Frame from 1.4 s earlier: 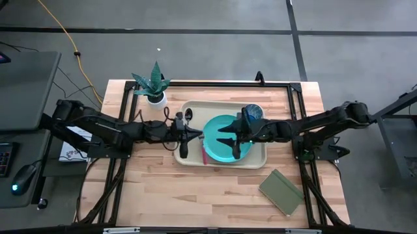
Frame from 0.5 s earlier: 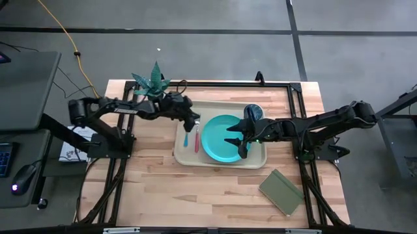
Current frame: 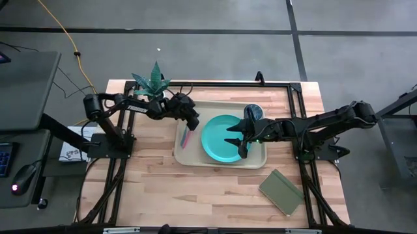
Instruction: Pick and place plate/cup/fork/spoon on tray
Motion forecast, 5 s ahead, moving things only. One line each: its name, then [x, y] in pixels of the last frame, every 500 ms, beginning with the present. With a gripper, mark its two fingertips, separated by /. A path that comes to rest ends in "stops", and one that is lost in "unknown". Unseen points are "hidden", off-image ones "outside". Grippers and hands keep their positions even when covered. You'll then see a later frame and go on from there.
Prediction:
robot's left gripper: [199, 115]/[199, 115] [204, 113]/[204, 113] [202, 113]/[202, 113] [200, 113]/[200, 113] [201, 114]/[201, 114] [200, 113]/[201, 114] [199, 103]/[202, 104] [197, 113]/[197, 114] [180, 137]/[180, 137] [181, 138]/[181, 138] [181, 133]/[181, 133]
robot's right gripper: [225, 140]/[227, 131] [225, 140]/[227, 131] [225, 140]/[227, 131] [225, 139]/[227, 130] [225, 139]/[227, 130] [225, 139]/[227, 130] [225, 139]/[227, 130] [226, 140]/[228, 131] [236, 136]/[238, 127] stops

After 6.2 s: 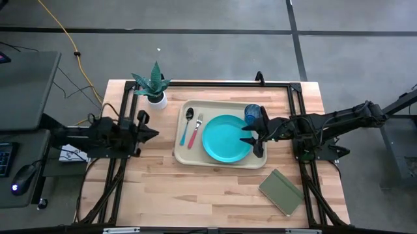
robot's right gripper: [240, 139]/[242, 130] [248, 139]/[249, 135] [249, 136]/[249, 135] [253, 132]/[253, 132] [255, 134]/[255, 134] [265, 125]/[265, 125] [263, 127]/[263, 127] stops

